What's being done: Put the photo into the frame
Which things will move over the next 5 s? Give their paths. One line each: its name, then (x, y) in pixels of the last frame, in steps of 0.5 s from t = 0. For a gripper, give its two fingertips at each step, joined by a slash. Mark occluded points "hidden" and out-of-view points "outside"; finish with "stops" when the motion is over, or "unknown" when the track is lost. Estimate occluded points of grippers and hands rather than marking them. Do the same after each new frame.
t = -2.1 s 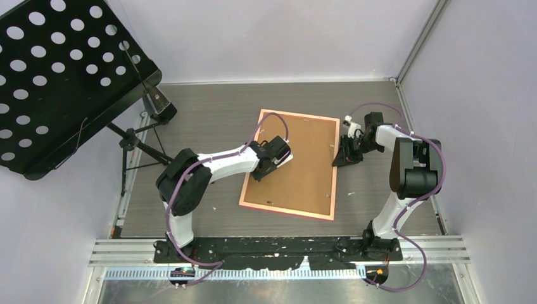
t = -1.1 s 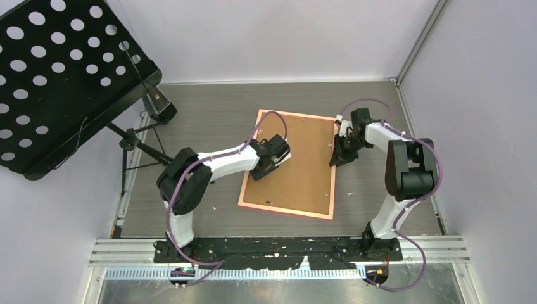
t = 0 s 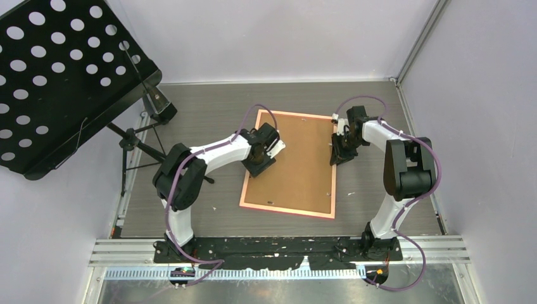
wooden picture frame with brown backing: (292, 162) (292, 162) (292, 162) (293, 162) (294, 162) (295, 161) (295, 162) (295, 162) (293, 167) (290, 177) (290, 179)
robot's left gripper: (247, 167)/(254, 176) (248, 170)/(253, 176) (248, 171)/(252, 176) (248, 172)/(252, 177) (248, 171)/(254, 178) (241, 166)/(249, 170) (238, 156)/(249, 162) (234, 153)/(248, 160) (231, 143)/(246, 150) (231, 140)/(247, 146) (236, 144)/(250, 149)
robot's right gripper: (333, 164)/(336, 164) (334, 164)/(337, 163) (334, 164)/(337, 163) (335, 163)/(338, 162) (335, 162)/(338, 162) (335, 159)/(338, 158) (334, 156)/(337, 155) (330, 148)/(332, 146) (319, 142)/(320, 140) (310, 147)/(310, 144) (308, 148)/(309, 145)

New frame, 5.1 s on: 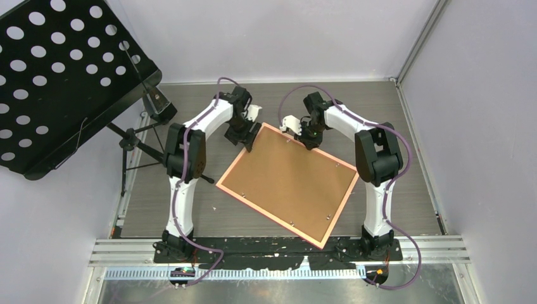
robot's left gripper: (238, 145)/(250, 150) (240, 147)/(251, 152) (244, 147)/(251, 150) (246, 148)/(247, 149) (242, 147)/(248, 151) (239, 154)/(242, 156) (239, 157)/(240, 157) (239, 159)/(240, 159) (243, 162)/(244, 162) stops
robot's right gripper: (308, 148)/(309, 145) (308, 148)/(309, 145) (308, 148)/(309, 145) (308, 148)/(309, 145) (308, 148)/(309, 145) (308, 148)/(309, 145) (305, 141)/(305, 139) (301, 135)/(304, 129) (318, 133)/(329, 123) (346, 160)/(359, 154) (352, 168)/(359, 166)

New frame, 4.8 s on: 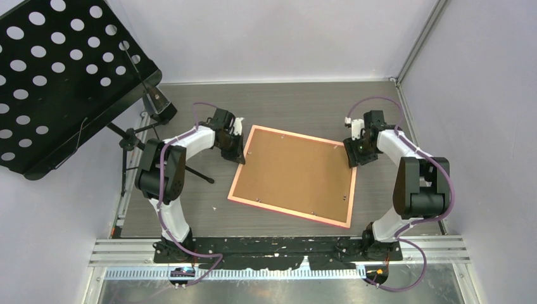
robot's left gripper: (243, 163)/(244, 163) (243, 163)/(244, 163) (244, 166)/(245, 166) (246, 169)/(247, 169) (249, 173)/(250, 173) (249, 173)/(250, 173) (247, 173)/(251, 173) (237, 170)/(251, 171) (225, 166)/(239, 166) (224, 166)/(230, 166) (227, 168)/(233, 167)
robot's right gripper: (350, 167)/(361, 164) (353, 168)/(356, 167) (351, 155)/(354, 155) (344, 145)/(353, 143) (347, 152)/(360, 148) (353, 171)/(366, 167) (359, 171)/(363, 170) (349, 155)/(352, 154) (333, 149)/(337, 147) (333, 153)/(344, 146) (337, 170)/(348, 163)

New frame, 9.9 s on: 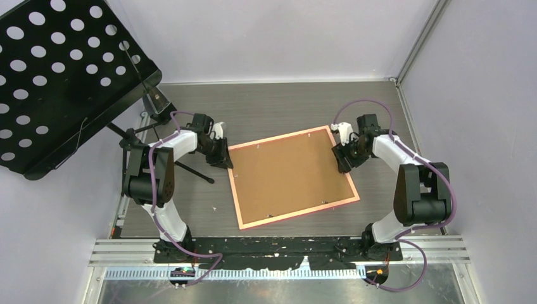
robot's left gripper: (229, 167)/(233, 167) (228, 167)/(233, 167) (224, 165)/(239, 164) (220, 152)/(240, 156) (236, 154)/(254, 169) (266, 183)/(274, 204) (283, 208)/(286, 226) (283, 213)/(286, 226) (284, 214)/(286, 223) (285, 218)/(285, 219) (284, 215)/(284, 215)
robot's right gripper: (340, 170)/(350, 164) (344, 175)/(352, 170) (343, 177)/(350, 173) (342, 173)/(354, 165) (344, 164)/(360, 155) (346, 163)/(365, 154) (348, 163)/(368, 155) (350, 164)/(370, 156) (351, 164)/(370, 156) (351, 164)/(370, 155) (349, 181)/(363, 166)

